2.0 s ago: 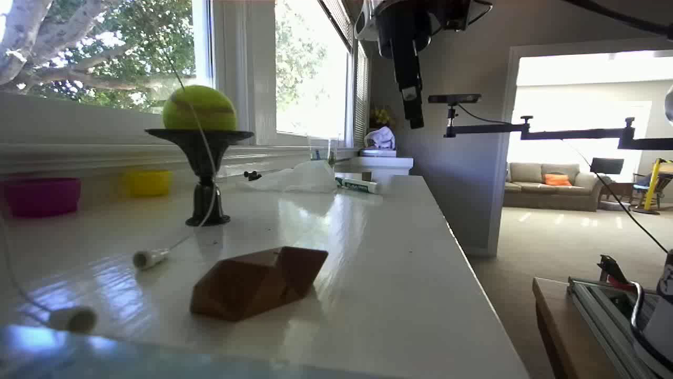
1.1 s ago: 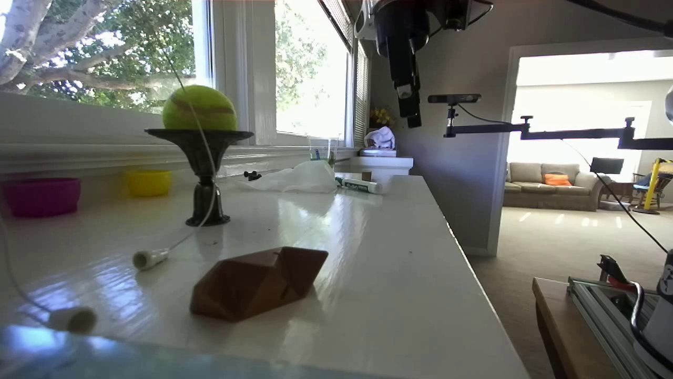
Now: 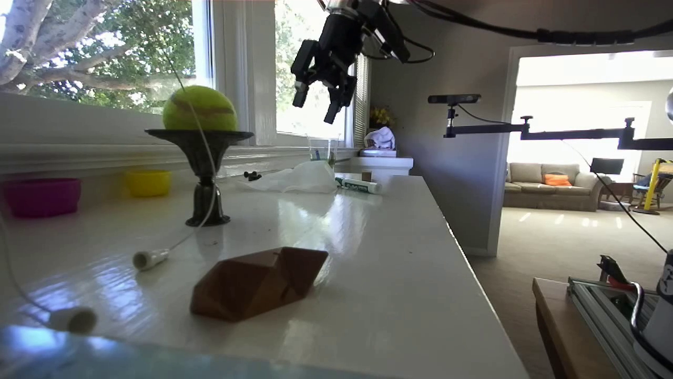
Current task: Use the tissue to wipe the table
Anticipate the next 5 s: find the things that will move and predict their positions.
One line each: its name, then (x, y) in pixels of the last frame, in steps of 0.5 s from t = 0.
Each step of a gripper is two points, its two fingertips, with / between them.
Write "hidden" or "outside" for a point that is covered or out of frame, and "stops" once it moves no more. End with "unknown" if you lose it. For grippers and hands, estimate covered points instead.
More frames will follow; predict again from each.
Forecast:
gripper: (327, 123)/(299, 108) (318, 146)/(289, 136) (319, 166)/(291, 159) (318, 182)/(295, 179) (310, 180)/(295, 178) (310, 180)/(295, 178) (315, 179)/(292, 176) (308, 182)/(300, 181) (299, 178)/(298, 178) (301, 165)/(301, 165) (317, 172)/(317, 172)

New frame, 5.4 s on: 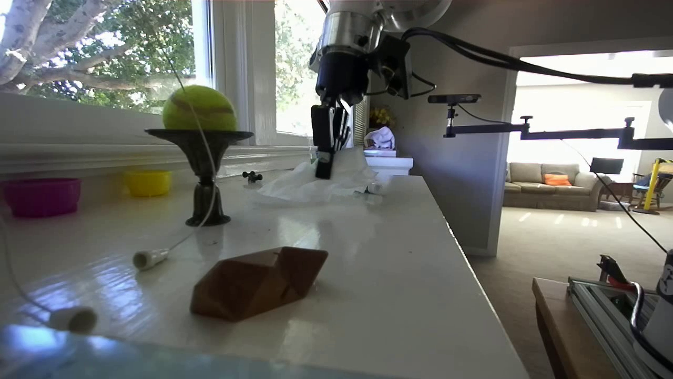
white tissue: (319, 181) (320, 175) (316, 172) (304, 171) (291, 170) (279, 171) (271, 181) (268, 187) (283, 182) (297, 177) (283, 184)
green and white marker: (360, 186) (366, 184) (374, 183) (381, 183) (387, 182) stops
gripper: (324, 179)/(324, 179) (324, 180)/(324, 180) (321, 173)/(321, 173) (298, 159)/(298, 159) (299, 158)/(299, 158) (285, 161)/(285, 161) (274, 173)/(273, 173) (276, 192)/(276, 192) (295, 185)/(294, 185) (307, 182)/(306, 182) (288, 187)/(287, 187)

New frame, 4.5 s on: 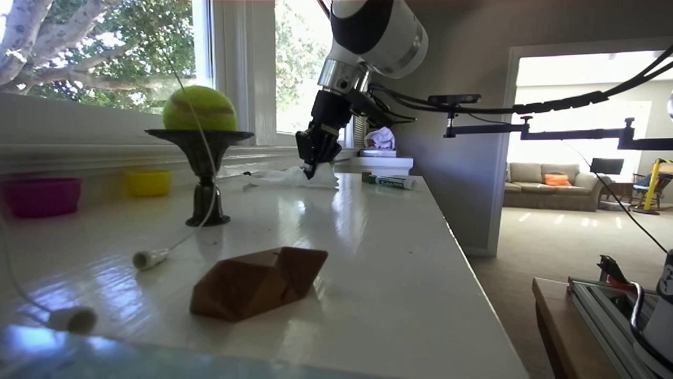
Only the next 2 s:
white tissue: (298, 177) (284, 184) (274, 188) (293, 182) (303, 180)
gripper: (307, 182)/(306, 182) (290, 187)/(289, 187) (279, 193)/(278, 193) (298, 186)/(298, 186) (304, 182)/(300, 182)

